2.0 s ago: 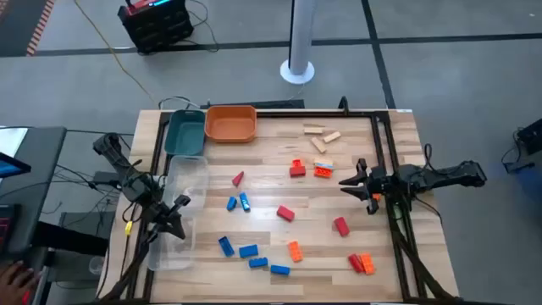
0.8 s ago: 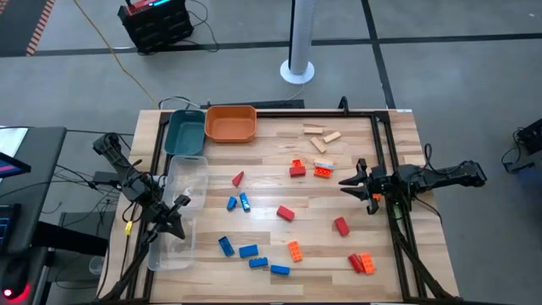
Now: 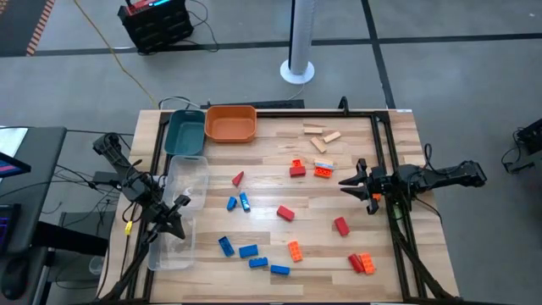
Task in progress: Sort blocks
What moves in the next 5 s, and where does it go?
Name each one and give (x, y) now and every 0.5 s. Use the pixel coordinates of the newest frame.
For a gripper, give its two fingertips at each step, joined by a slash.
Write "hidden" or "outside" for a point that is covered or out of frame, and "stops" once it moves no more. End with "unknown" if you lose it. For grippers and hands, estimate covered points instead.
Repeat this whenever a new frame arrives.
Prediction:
robot's left gripper: (184, 240)/(184, 240) (184, 240)/(184, 240) (184, 240)/(184, 240) (178, 236)/(178, 236) (170, 230)/(170, 230) (190, 210)/(190, 210) (199, 179)/(199, 179) (203, 168)/(203, 168) (214, 172)/(217, 178) (225, 174)/(230, 184) (237, 171)/(242, 180)
robot's right gripper: (340, 189)/(339, 183) (340, 189)/(339, 183) (340, 189)/(339, 183) (341, 189)/(339, 184) (341, 190)/(339, 185) (340, 187)/(339, 183) (334, 180)/(334, 175) (323, 180)/(324, 175) (310, 189)/(312, 184) (296, 198)/(298, 193) (294, 205)/(296, 199)

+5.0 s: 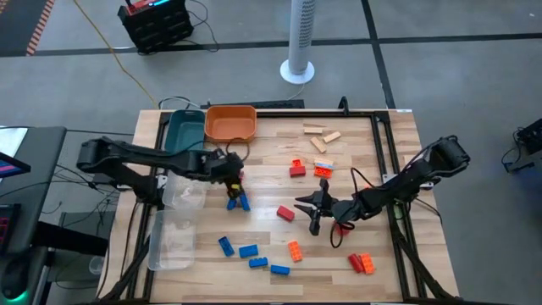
red triangular block: (238, 179) hidden hidden hidden hidden hidden hidden hidden hidden hidden (194, 147)
robot's left gripper: (237, 171)/(242, 180) (237, 171)/(242, 180) (239, 177)/(241, 182) (233, 166)/(234, 169) (193, 133)/(195, 136) (187, 139)/(192, 142) (188, 130)/(194, 135) (183, 133)/(189, 139) (178, 131)/(188, 140) (179, 123)/(187, 134) (183, 124)/(191, 133)

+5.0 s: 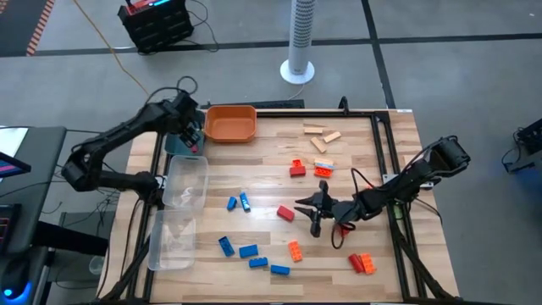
long blue block: (245, 202) (245, 202) hidden hidden hidden hidden hidden hidden hidden hidden (183, 188)
robot's left gripper: (181, 124)/(190, 133) (213, 156)/(217, 167) (225, 189)/(228, 201) (245, 200)/(244, 213) (249, 203)/(240, 212) (249, 202)/(240, 209) (247, 198)/(242, 202) (236, 179)/(233, 185) (193, 179)/(195, 186) (195, 172)/(200, 187) (226, 189)/(230, 202)

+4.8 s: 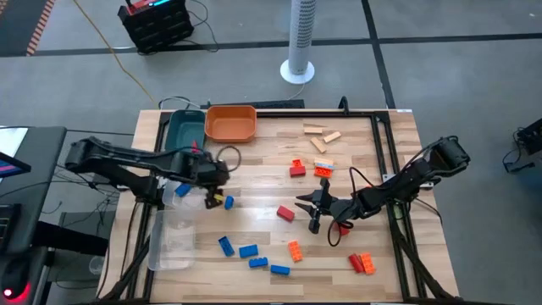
small blue block: (229, 202) hidden hidden (219, 200) (217, 201) hidden hidden hidden hidden hidden hidden
robot's left gripper: (221, 176)/(224, 191) (229, 194)/(233, 208) (225, 193)/(230, 205) (223, 193)/(227, 203) (213, 190)/(217, 201) (215, 191)/(217, 202) (237, 185)/(238, 197) (237, 182)/(238, 194) (236, 189)/(242, 200) (234, 191)/(239, 202) (236, 184)/(240, 194)

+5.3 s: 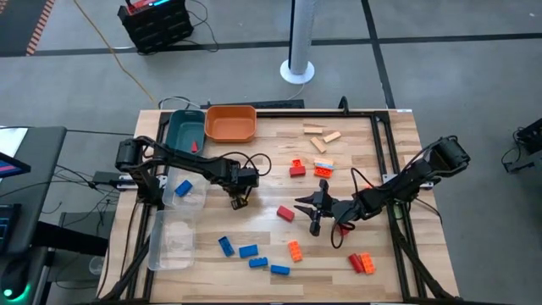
robot's left gripper: (238, 188)/(238, 189) (239, 185)/(241, 192) (243, 178)/(241, 192) (247, 176)/(246, 194) (247, 178)/(245, 196) (240, 182)/(239, 192) (209, 182)/(210, 194) (183, 176)/(186, 190) (219, 183)/(214, 200) (230, 224)/(217, 237) (233, 239)/(219, 251)

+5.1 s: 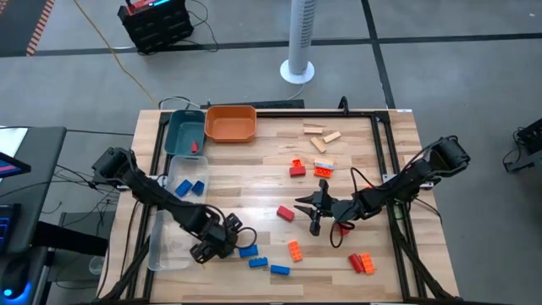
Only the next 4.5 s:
robot's left gripper: (232, 240)/(218, 252) (230, 239)/(218, 250) (228, 239)/(223, 243) (221, 196)/(217, 203) (180, 171)/(181, 179) (204, 174)/(208, 188) (242, 226)/(240, 240) (261, 240)/(258, 255) (279, 208)/(276, 223) (288, 206)/(283, 219)
robot's right gripper: (294, 206)/(296, 200) (294, 206)/(296, 200) (294, 206)/(296, 200) (294, 206)/(296, 200) (294, 207)/(296, 201) (294, 205)/(295, 199) (294, 205)/(296, 199) (294, 206)/(296, 200) (305, 209)/(306, 203) (307, 210)/(309, 205)

